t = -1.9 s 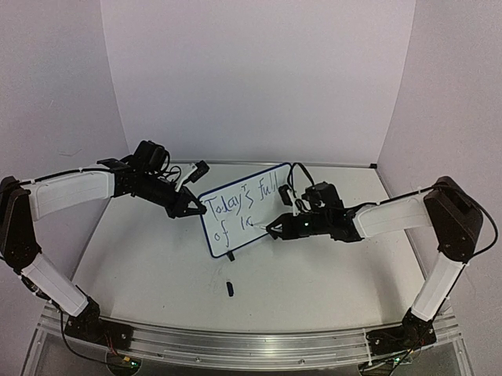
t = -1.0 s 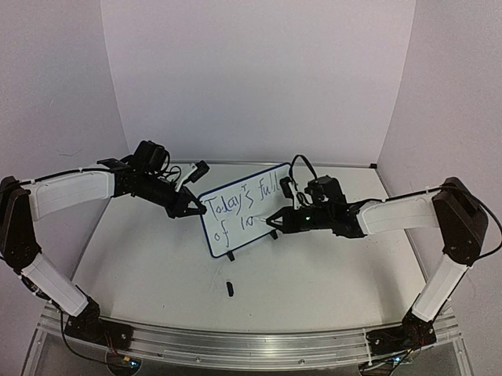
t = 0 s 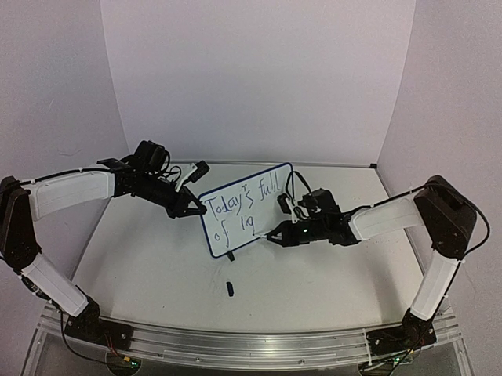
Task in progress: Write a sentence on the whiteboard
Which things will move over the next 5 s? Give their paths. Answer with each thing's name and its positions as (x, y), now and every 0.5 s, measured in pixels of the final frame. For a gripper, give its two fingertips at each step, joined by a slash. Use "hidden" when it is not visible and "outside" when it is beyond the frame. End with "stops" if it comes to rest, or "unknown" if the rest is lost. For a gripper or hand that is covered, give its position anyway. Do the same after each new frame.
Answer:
white marker pen: (273, 237) (273, 229) (277, 215) (276, 215) (276, 218) (276, 223) (277, 226) (278, 223) stops
right gripper: (266, 237)/(267, 234) (266, 230)/(267, 227) (270, 215)/(270, 212) (269, 215)/(269, 212) (269, 218)/(269, 215) (269, 223)/(270, 220) (270, 226)/(271, 222) (271, 222)/(272, 219) stops

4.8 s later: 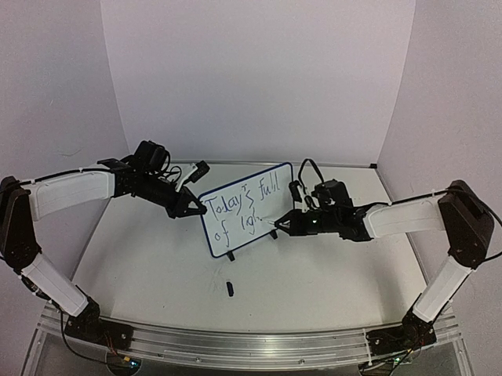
white marker pen: (282, 225) (282, 219) (281, 219) (284, 216) (282, 212) (282, 212) (282, 218) (285, 221) (287, 224) (292, 223) (291, 223)
right gripper: (275, 225)/(275, 222) (275, 219)/(275, 216) (274, 219)/(275, 215) (277, 216)/(278, 213) (275, 212)/(275, 209) (275, 212)/(276, 209) (275, 218)/(276, 215) (278, 221)/(278, 218) (280, 224)/(281, 221) (286, 223)/(287, 220) (285, 223)/(286, 219)

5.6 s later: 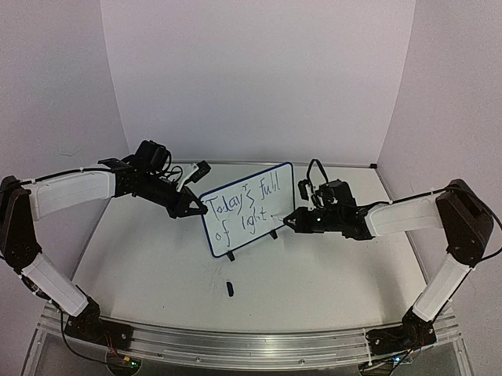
white marker pen: (290, 222) (300, 217) (315, 205) (328, 199) (332, 207) stops
left gripper: (207, 211)/(206, 208) (207, 212)/(206, 208) (205, 224)/(203, 218) (193, 222)/(187, 212) (200, 248)/(194, 239) (224, 282)/(220, 273) (238, 292)/(234, 281) (242, 294)/(237, 283) (247, 296)/(241, 285) (257, 294)/(252, 283) (251, 287)/(248, 277)
right gripper: (283, 222)/(284, 219) (293, 216)/(294, 213) (309, 205)/(310, 201) (322, 197)/(324, 194) (326, 206)/(328, 202) stops

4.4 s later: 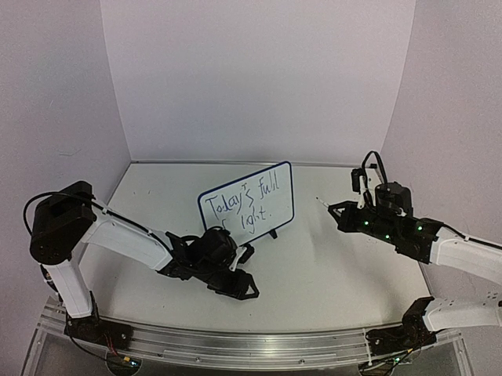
left gripper: (258, 295)/(253, 284) (253, 289)/(249, 279) (247, 287)/(245, 278) (242, 289)/(241, 281) (242, 291)/(242, 284) (240, 291)/(241, 286) (239, 292)/(240, 288) (241, 296)/(240, 291) (240, 297)/(239, 292) (236, 297)/(235, 292) (232, 296)/(231, 292)

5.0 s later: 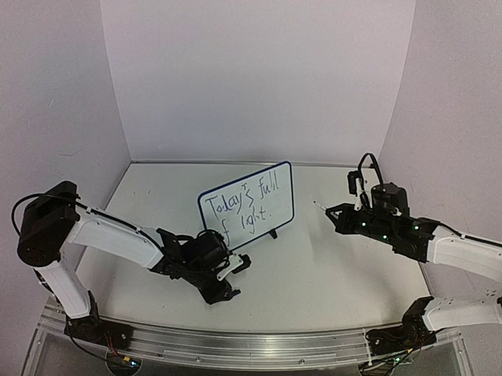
white marker pen: (332, 213) (322, 224) (311, 237) (303, 253) (297, 265) (292, 267) (290, 268) (289, 269) (290, 268) (293, 258) (319, 230)
dark blue marker cap: (234, 293) (237, 288) (240, 282) (245, 280) (249, 281) (252, 282) (253, 281) (253, 280) (317, 305) (352, 289) (330, 253)
left gripper: (232, 296)/(231, 292) (233, 292)/(232, 288) (234, 286)/(233, 282) (240, 285)/(238, 281) (243, 286)/(243, 282) (246, 287)/(245, 283) (246, 285)/(246, 282) (246, 285)/(246, 281) (247, 286)/(246, 282) (249, 287)/(247, 280) (267, 284)/(265, 276)
right gripper: (325, 212)/(327, 209) (316, 225)/(317, 221) (306, 239)/(306, 235) (299, 255)/(299, 252) (294, 268)/(293, 264) (290, 270)/(288, 266) (288, 271)/(286, 268) (287, 272)/(285, 268) (287, 271)/(285, 267) (290, 261)/(289, 257) (314, 232)/(315, 228)

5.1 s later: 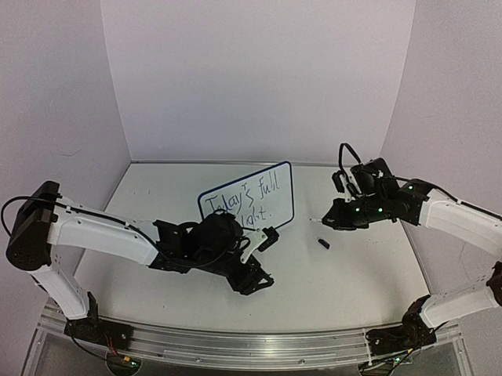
white marker pen: (328, 222) (351, 219) (364, 210) (366, 204) (349, 189) (339, 180) (337, 177) (327, 182) (307, 184) (300, 188) (299, 184)
left gripper: (273, 283)/(271, 275) (297, 245)/(294, 236) (322, 238)/(317, 228) (321, 230)/(315, 222) (335, 194)/(330, 187) (342, 174)/(337, 169) (339, 170)/(336, 166) (329, 174)/(326, 170) (310, 174)/(308, 171) (304, 179)/(302, 176) (304, 180)/(302, 177)
right gripper: (322, 222)/(323, 219) (345, 220)/(347, 216) (358, 210)/(361, 206) (361, 202)/(364, 199) (345, 189)/(348, 185) (336, 181)/(340, 178) (334, 179)/(338, 175) (329, 186)/(334, 181) (319, 200)/(323, 196) (304, 217)/(308, 211) (299, 215)/(302, 210)

